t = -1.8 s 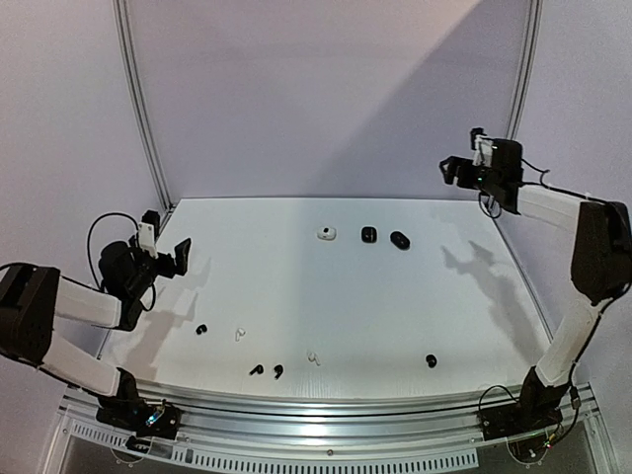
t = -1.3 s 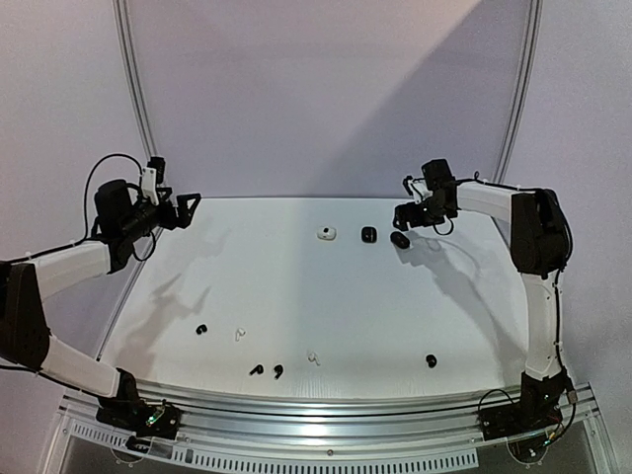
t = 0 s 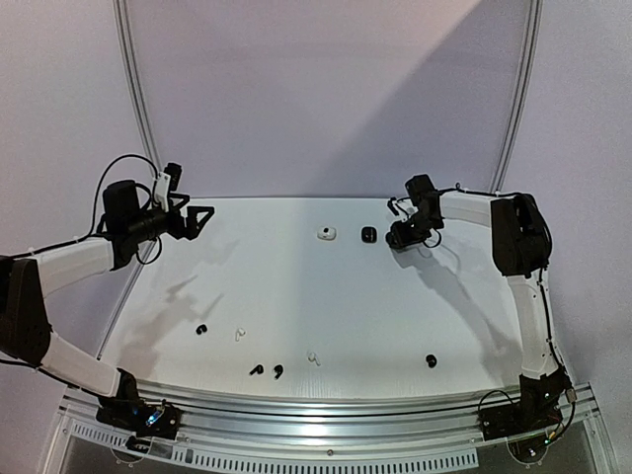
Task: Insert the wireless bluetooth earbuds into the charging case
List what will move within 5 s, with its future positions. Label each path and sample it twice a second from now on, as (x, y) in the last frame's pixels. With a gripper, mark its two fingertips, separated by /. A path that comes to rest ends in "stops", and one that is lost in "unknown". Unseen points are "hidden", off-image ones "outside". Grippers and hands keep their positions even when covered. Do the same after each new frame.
black oval charging case: (395, 240) (327, 176) (276, 166) (250, 183) (245, 187) (242, 189) (243, 192) (245, 193) (243, 188) (240, 182) (239, 180)
robot's left gripper: (189, 198)/(213, 209) (203, 165)/(216, 171) (237, 160)/(241, 175) (249, 173)/(251, 178) (246, 176)/(246, 182) (234, 175)/(233, 187) (236, 179)/(235, 193) (237, 180)/(236, 193) (236, 173)/(233, 209) (235, 186)/(234, 200) (235, 183)/(233, 194)
robot's right gripper: (391, 244)/(402, 241) (343, 185)/(352, 172) (280, 178)/(284, 156) (258, 196)/(261, 172) (253, 205)/(262, 153) (265, 203)/(271, 159) (257, 192)/(259, 171) (254, 197)/(255, 190) (254, 196)/(254, 189) (251, 187)/(251, 179) (250, 184)/(250, 177)

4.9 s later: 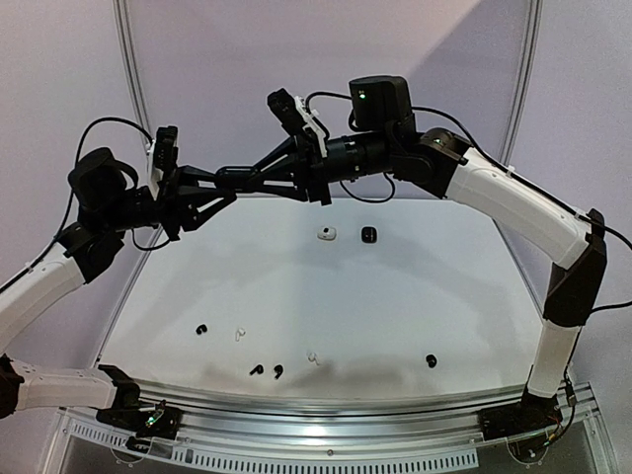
black oval charging case: (239, 179) (241, 184) (244, 190) (246, 197) (249, 206) (251, 212) (254, 218) (249, 218) stops
robot's left gripper: (234, 183)/(233, 194) (236, 187)/(235, 198) (238, 191)/(237, 205) (241, 204)/(241, 219) (242, 209)/(242, 223) (243, 215)/(241, 227) (246, 224)/(244, 235) (242, 225)/(241, 236) stops
robot's right gripper: (250, 184)/(250, 177) (249, 191)/(251, 168) (248, 193)/(253, 169) (248, 190)/(254, 169) (251, 195)/(256, 175) (251, 204)/(253, 184) (281, 135)/(287, 127) (402, 241)/(418, 243) (440, 327)/(453, 329) (438, 353)/(447, 354) (427, 353)/(435, 355)

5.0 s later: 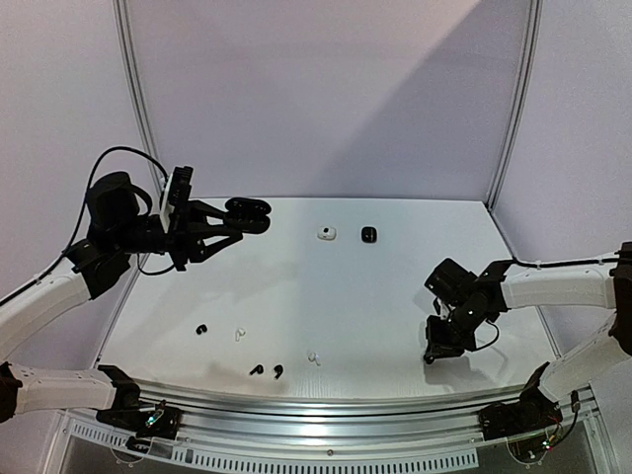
black oval charging case: (248, 215) (245, 214) (245, 214) (243, 214) (244, 215) (244, 211) (244, 207) (244, 206) (245, 206) (245, 203) (244, 200)
black rounded earbud: (429, 358) (426, 355) (412, 329) (346, 194) (279, 156) (246, 192) (240, 203) (241, 203) (244, 205) (247, 205) (250, 205)
robot's left gripper: (241, 222)/(240, 234) (239, 221)/(238, 233) (239, 220)/(238, 232) (239, 218)/(238, 231) (239, 221)/(237, 235) (240, 214)/(238, 227) (241, 211)/(239, 223) (240, 211)/(238, 224) (241, 211)/(239, 224) (241, 208)/(240, 221) (240, 205)/(239, 218)
robot's right gripper: (428, 354)/(435, 355) (425, 352)/(426, 352) (422, 348)/(423, 348) (356, 175)/(357, 175) (277, 164)/(278, 163) (253, 178)/(253, 176) (249, 206)/(249, 204) (249, 200)/(249, 198) (251, 203)/(251, 200) (254, 200)/(254, 198) (254, 208)/(256, 194)

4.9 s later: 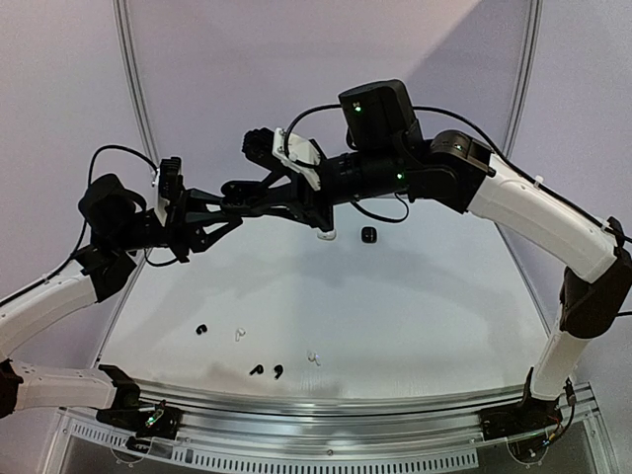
black oval charging case: (244, 199) (244, 202) (241, 198) (230, 173) (234, 162) (237, 162) stops
black rounded earbud: (250, 204) (252, 206) (249, 201) (239, 172) (243, 161) (247, 161) stops
robot's left gripper: (240, 206)/(239, 218) (239, 208)/(239, 220) (236, 205)/(235, 216) (224, 179)/(223, 190) (230, 170)/(229, 181) (235, 170)/(234, 181) stops
robot's right gripper: (254, 208)/(256, 194) (249, 196)/(253, 177) (268, 166)/(280, 128) (260, 184)/(267, 162) (251, 185)/(255, 171) (249, 183)/(251, 170) (248, 179)/(250, 169) (244, 182)/(247, 171) (244, 182)/(246, 173) stops

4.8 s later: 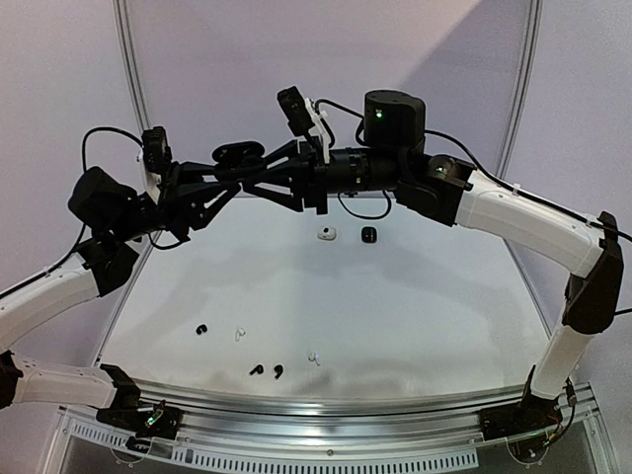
black oval charging case: (240, 162) (240, 163) (240, 164) (243, 175) (282, 168) (290, 184) stops
black rounded earbud: (250, 161) (250, 162) (250, 163) (253, 174) (290, 169) (299, 184) (301, 180) stops
robot's left gripper: (237, 170)/(236, 183) (238, 171)/(237, 183) (239, 173)/(239, 192) (234, 175)/(236, 205) (194, 229)/(206, 247) (183, 299)/(196, 309) (187, 312)/(197, 320) (195, 317)/(203, 325) (200, 321)/(206, 327) (201, 327)/(205, 332) (205, 332)/(208, 337)
robot's right gripper: (244, 186)/(247, 174) (245, 185)/(246, 177) (244, 187)/(246, 179) (249, 195)/(251, 187) (286, 189)/(289, 181) (295, 203)/(297, 195) stops

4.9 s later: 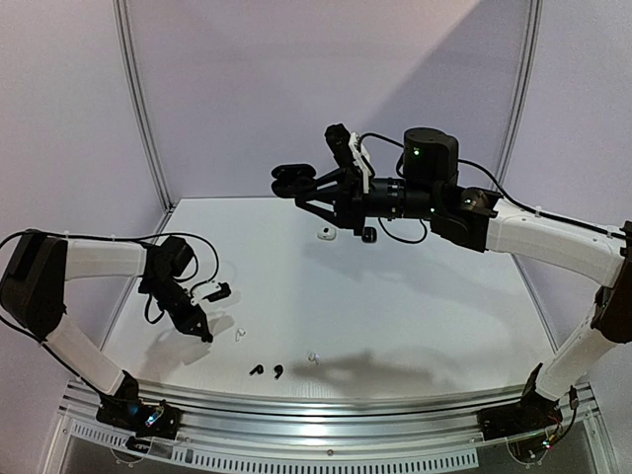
black oval charging case: (294, 181) (295, 182) (296, 183) (289, 180) (278, 175) (266, 173) (265, 172) (263, 169) (263, 168) (262, 163) (262, 159)
black rounded earbud: (303, 181) (304, 182) (305, 183) (298, 180) (286, 176) (273, 174) (272, 173) (271, 170) (271, 169) (270, 164) (270, 160)
black rounded earbud: (207, 338) (207, 343) (207, 348) (213, 293) (222, 208) (238, 155) (245, 158) (251, 161) (252, 161) (251, 156) (251, 153)
robot's left gripper: (205, 331)/(208, 335) (206, 336)/(209, 340) (207, 345)/(207, 345) (201, 301)/(201, 302) (194, 167)/(194, 168) (232, 149)/(233, 150) (244, 151)/(245, 152) (247, 156)/(248, 157) (248, 158)/(249, 159) (247, 153)/(248, 154) (247, 151)/(247, 152)
robot's right gripper: (298, 201)/(301, 192) (298, 202)/(301, 194) (300, 202)/(303, 193) (300, 200)/(303, 191) (285, 194)/(290, 188) (266, 191)/(272, 185) (265, 189)/(271, 183) (264, 189)/(269, 182) (263, 186)/(269, 180) (262, 180)/(268, 174) (261, 177)/(267, 171)

